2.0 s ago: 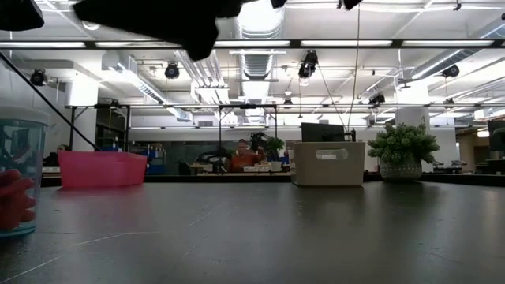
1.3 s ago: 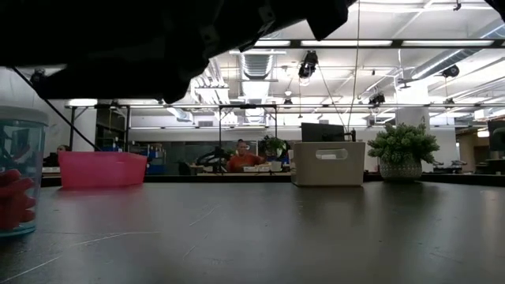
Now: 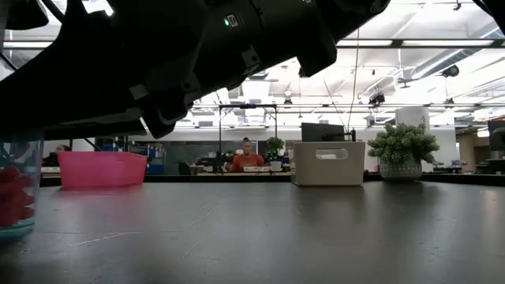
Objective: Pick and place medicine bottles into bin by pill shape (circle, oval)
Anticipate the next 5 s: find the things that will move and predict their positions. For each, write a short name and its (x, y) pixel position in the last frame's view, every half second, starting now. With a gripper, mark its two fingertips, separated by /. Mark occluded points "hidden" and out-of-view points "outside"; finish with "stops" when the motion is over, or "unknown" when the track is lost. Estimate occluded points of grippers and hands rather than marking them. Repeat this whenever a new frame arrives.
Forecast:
blue bottle with red pills: (6, 175) (118, 127) (216, 109) (266, 114) (299, 125) (317, 134) (331, 141) hidden hidden hidden hidden
right gripper: (0, 123)/(16, 132) (89, 87)/(108, 97) (198, 84)/(211, 88) (253, 97)/(264, 100) (290, 113)/(301, 115) (307, 124)/(318, 124) (320, 136)/(331, 136) (317, 153)/(328, 153) (316, 154)/(328, 154) stops

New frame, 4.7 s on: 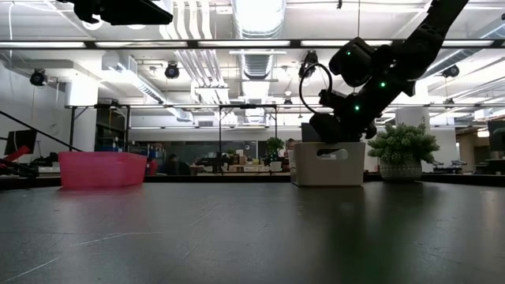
right gripper: (312, 155)/(331, 152) (312, 155)/(331, 152) (325, 125)/(341, 129) (340, 88)/(353, 100) (356, 51)/(365, 71) outside outside outside outside outside outside

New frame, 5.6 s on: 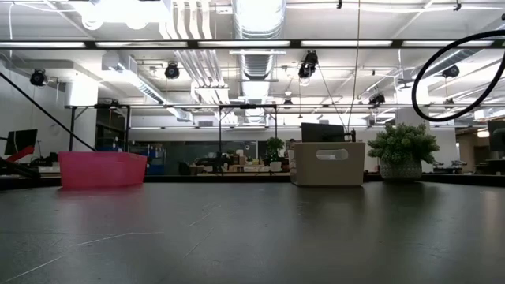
clear bottle with dark pills: hidden hidden hidden hidden (369, 62) (350, 100) (338, 133) (338, 148) hidden hidden hidden
right gripper: outside outside outside outside (365, 48)/(385, 49) (346, 88)/(357, 88) (335, 122)/(341, 122) (333, 146)/(338, 146) (330, 158)/(336, 157) (329, 158)/(337, 157) (329, 132)/(336, 133)

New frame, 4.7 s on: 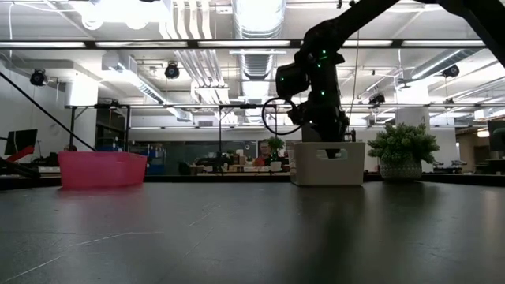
left gripper: outside outside outside outside (134, 11)/(131, 9) (119, 29)/(116, 27) (120, 41)/(117, 39) stops
right gripper: (329, 159)/(338, 156) (329, 114)/(335, 118) (336, 67)/(340, 74) (349, 36)/(354, 39) (373, 12)/(376, 15) (399, 1)/(403, 3) (406, 11)/(410, 12) (399, 28)/(402, 32) (398, 30)/(401, 34) (396, 39)/(399, 42) (394, 66)/(397, 69)

